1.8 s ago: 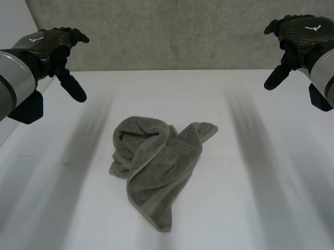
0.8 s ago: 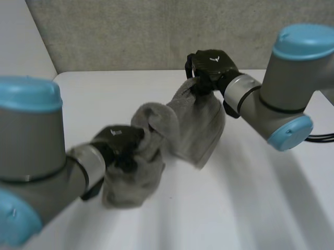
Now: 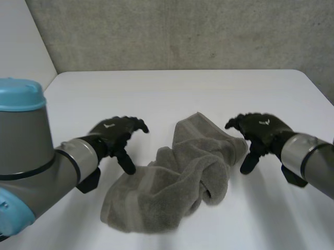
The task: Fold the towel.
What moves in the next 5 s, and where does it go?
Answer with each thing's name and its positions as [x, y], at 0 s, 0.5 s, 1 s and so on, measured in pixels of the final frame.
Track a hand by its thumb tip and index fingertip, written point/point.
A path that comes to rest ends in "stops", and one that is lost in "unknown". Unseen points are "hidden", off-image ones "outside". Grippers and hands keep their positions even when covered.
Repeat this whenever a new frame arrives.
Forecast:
grey towel: [175, 182] [175, 182] [178, 153] [179, 135] [178, 138] [178, 137] [177, 136] [175, 134] [180, 124] [180, 55] [183, 115]
left hand: [131, 172]/[147, 131] [146, 188]/[161, 160] [144, 139]/[153, 123] [130, 133]/[137, 122] [113, 167]/[119, 154] [107, 163]/[113, 149] [101, 160]/[107, 146] [97, 159]/[103, 145] [97, 136]/[103, 122] [98, 11]/[103, 2] [103, 133]/[110, 119]
right hand: [244, 172]/[226, 127] [224, 187]/[213, 146] [227, 118]/[219, 100] [230, 126]/[213, 105] [234, 185]/[208, 151] [239, 167]/[225, 138] [232, 155]/[224, 137] [238, 140]/[229, 129] [264, 140]/[247, 127] outside [256, 145]/[239, 128]

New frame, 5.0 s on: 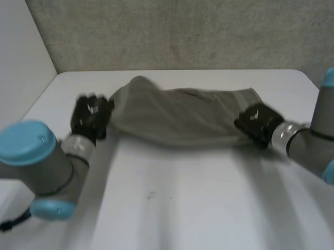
grey towel: [183, 115] [188, 128] [188, 129] [188, 129] [189, 137] [191, 147] [195, 149] [199, 146] [201, 144] [201, 143] [222, 147]
left hand: [103, 133]/[110, 119] [91, 154]/[98, 140] [78, 147]/[83, 133] [79, 150]/[84, 137] [83, 162]/[90, 148] [89, 178]/[96, 164] [100, 165]/[107, 151] [114, 132]/[121, 121] [116, 115]/[126, 93] [111, 119]/[123, 77] [112, 140]/[118, 92]
right hand: [256, 145]/[239, 128] [268, 168]/[255, 151] [283, 172]/[269, 147] [277, 175]/[265, 155] [286, 176]/[274, 160] [300, 177]/[289, 165] [303, 162]/[294, 151] [300, 137]/[291, 124] [298, 126]/[288, 103] [298, 140]/[285, 103] outside

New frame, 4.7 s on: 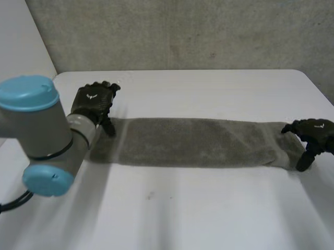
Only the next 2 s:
grey towel: [201, 143] [236, 150] [226, 152] [201, 152] [201, 153]
left hand: [112, 135]/[119, 87] [112, 143]/[118, 95] [112, 148]/[117, 98] [131, 147]/[139, 97] [159, 143]/[171, 94]
right hand: [299, 169]/[282, 132] outside outside [196, 174]/[178, 145] [245, 171]/[225, 131]

